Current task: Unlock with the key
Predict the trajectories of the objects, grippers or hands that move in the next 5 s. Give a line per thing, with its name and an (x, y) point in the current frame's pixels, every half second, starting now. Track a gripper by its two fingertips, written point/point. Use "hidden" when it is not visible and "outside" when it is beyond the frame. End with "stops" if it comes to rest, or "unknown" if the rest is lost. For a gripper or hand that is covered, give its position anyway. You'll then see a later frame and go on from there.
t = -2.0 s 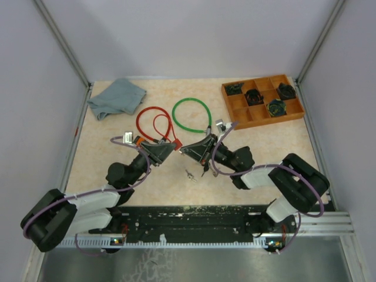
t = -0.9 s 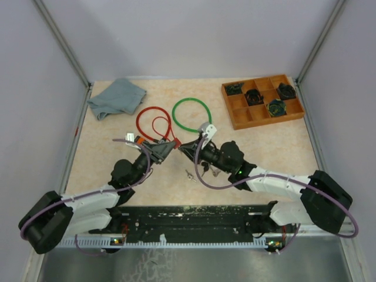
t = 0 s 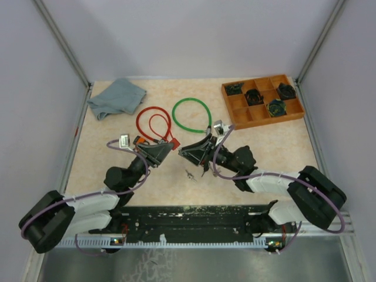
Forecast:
robot's left gripper: (173, 143)/(173, 143) (174, 144)/(174, 144) (176, 146)/(176, 147) (172, 144)/(173, 145) (174, 144)/(174, 145) (176, 146)/(176, 146) (178, 147)/(178, 148) (179, 147)/(179, 148) (179, 147)/(179, 147) (174, 142)/(174, 143) (175, 142)/(175, 143)

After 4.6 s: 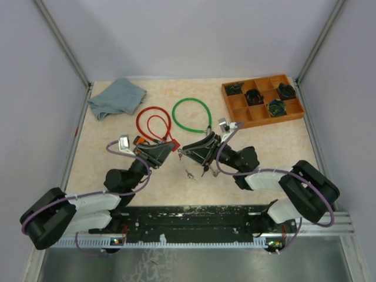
small silver keys on ring: (180, 153) (179, 153) (177, 153) (181, 154) (184, 153) (184, 151) (184, 150) (184, 150) (182, 150) (179, 145) (179, 144)
robot's left gripper: (174, 142)/(174, 142) (175, 142)/(175, 143) (176, 142)/(176, 142) (181, 144)/(181, 145) (179, 143)/(179, 144) (180, 141)/(181, 141) (179, 139)/(179, 139) (179, 139)/(179, 139) (178, 140)/(178, 140) (174, 136)/(174, 136) (172, 135)/(172, 135)
robot's right gripper: (182, 150)/(182, 147) (180, 152)/(180, 151) (179, 150)/(179, 150) (181, 151)/(182, 151) (183, 149)/(184, 146) (185, 149)/(187, 146) (184, 148)/(185, 146) (183, 147)/(183, 146) (180, 146)/(180, 146) (177, 142)/(177, 142) (181, 144)/(185, 139)

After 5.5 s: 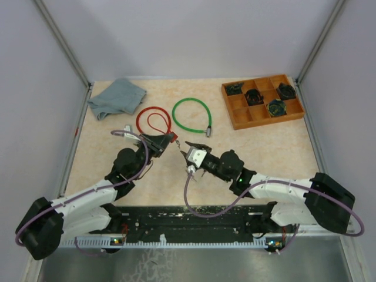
robot's right gripper: (181, 150)/(184, 142) (177, 149)/(180, 143) (176, 144)/(177, 142) (176, 141)/(177, 141) (175, 143)/(178, 138) (179, 142)/(182, 138) (175, 152)/(179, 145) (177, 150)/(180, 144) (176, 149)/(178, 144) (176, 145)/(177, 144) (176, 143)/(177, 142)

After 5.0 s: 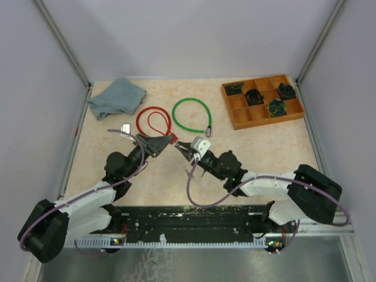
red padlock with thin cable loop: (164, 129) (162, 129) (164, 131) (165, 132) (162, 138) (158, 134) (153, 129) (162, 129) (164, 130) (166, 132) (159, 131)
small silver keys on ring: (177, 146) (176, 147) (177, 150) (179, 152) (178, 155) (174, 150) (169, 144) (177, 147) (178, 149) (179, 150) (178, 156)
robot's left gripper: (173, 137)/(173, 136) (170, 137)/(170, 138) (171, 138)/(171, 139) (174, 140)/(173, 141) (169, 144)/(169, 144) (145, 130)/(146, 131) (157, 134)/(157, 134) (171, 138)/(171, 139) (175, 140)/(174, 141) (174, 140)/(174, 141) (172, 144)/(172, 145)
robot's right gripper: (176, 143)/(177, 142) (176, 147)/(179, 142) (177, 149)/(179, 144) (176, 148)/(176, 147) (176, 151)/(176, 151) (180, 161)/(180, 161) (177, 152)/(178, 147) (175, 152)/(176, 145) (176, 150)/(177, 145) (177, 148)/(177, 147) (178, 152)/(178, 152)

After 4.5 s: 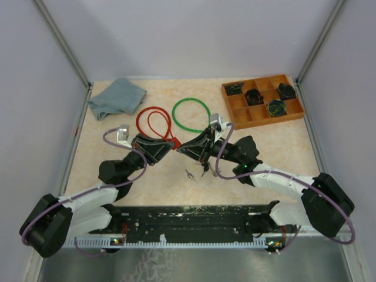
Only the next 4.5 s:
red padlock with thin cable loop: (166, 132) (159, 131) (147, 125) (153, 131) (169, 150) (172, 159) (171, 163) stops
small silver keys on ring: (179, 150) (178, 155) (177, 159) (184, 156) (190, 157) (191, 159) (191, 158) (191, 149) (189, 143) (188, 143)
robot's left gripper: (175, 140)/(174, 141) (172, 144)/(172, 145) (154, 128)/(154, 129) (164, 133)/(165, 133) (178, 157)/(179, 157) (179, 163)/(180, 162) (171, 169)/(177, 166) (169, 157)/(177, 157) (184, 150)/(189, 158) (189, 145)/(194, 154)
robot's right gripper: (177, 148)/(177, 147) (178, 152)/(178, 151) (171, 167)/(171, 167) (186, 154)/(186, 154) (191, 156)/(191, 156) (191, 159)/(192, 158) (191, 159)/(191, 158) (191, 147)/(192, 147) (189, 141)/(189, 141) (187, 141)/(187, 141)

